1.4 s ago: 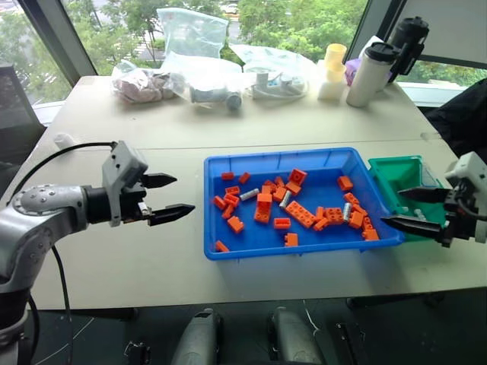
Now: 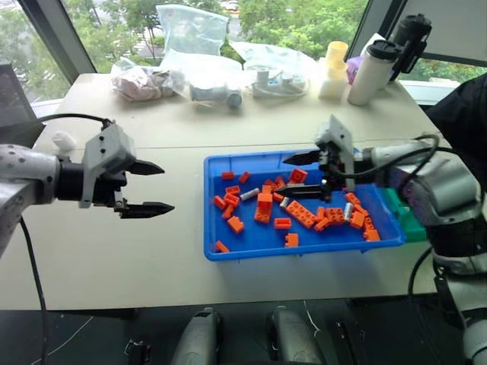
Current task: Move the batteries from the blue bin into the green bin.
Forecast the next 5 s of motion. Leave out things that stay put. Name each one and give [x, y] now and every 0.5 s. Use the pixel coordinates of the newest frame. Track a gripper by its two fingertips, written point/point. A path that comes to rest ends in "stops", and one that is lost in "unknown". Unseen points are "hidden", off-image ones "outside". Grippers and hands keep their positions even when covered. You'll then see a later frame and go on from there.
silver battery: [249, 195] [249, 195] [246, 192] [250, 160] [360, 158] [413, 170] [405, 188] hidden hidden hidden hidden
silver battery: [285, 199] [285, 199] [285, 199] [285, 199] [285, 199] [285, 199] [285, 199] [285, 199] [285, 199] [285, 199] [296, 194]
left gripper: [165, 172]/[175, 208] [173, 177]/[185, 213] [176, 178]/[191, 211] [183, 171]/[198, 205] [223, 160]/[236, 195] [241, 157]/[253, 192] [228, 151]/[240, 185] [218, 154]/[230, 188] [216, 158]/[229, 193] stops
right gripper: [282, 161]/[272, 191] [253, 174]/[249, 201] [246, 183]/[244, 197] [250, 154]/[247, 163] [361, 154]/[354, 161] [415, 166]/[408, 170] [398, 145]/[380, 154] [335, 162]/[315, 182] [294, 186]/[276, 210] [290, 188]/[272, 212] [302, 185]/[285, 207]

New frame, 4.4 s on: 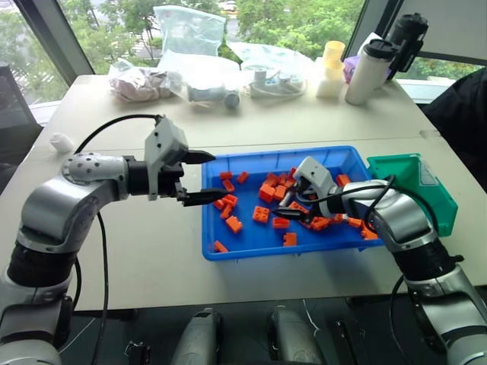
silver battery: [285, 199] [285, 199] [337, 171] [390, 143] [406, 178] hidden hidden hidden hidden hidden [406, 195]
silver battery: hidden hidden hidden [347, 211] [347, 211] [347, 211] [347, 211] [347, 211] [347, 210] [344, 204] [387, 177]
left gripper: [215, 157]/[228, 193] [217, 158]/[229, 193] [230, 157]/[242, 192] [243, 155]/[256, 192] [256, 163]/[262, 200] [249, 162]/[254, 200] [244, 166]/[249, 204] [243, 169]/[248, 206] [242, 168]/[249, 205] [244, 167]/[251, 204] [259, 159]/[267, 198]
right gripper: [289, 188]/[271, 211] [291, 190]/[275, 213] [344, 165]/[324, 182] [396, 139]/[373, 151] [428, 168]/[398, 177] [400, 160]/[371, 177] [362, 172]/[346, 202] [352, 191]/[344, 223] [350, 196]/[343, 224] [345, 194]/[338, 216] [391, 169]/[375, 187]

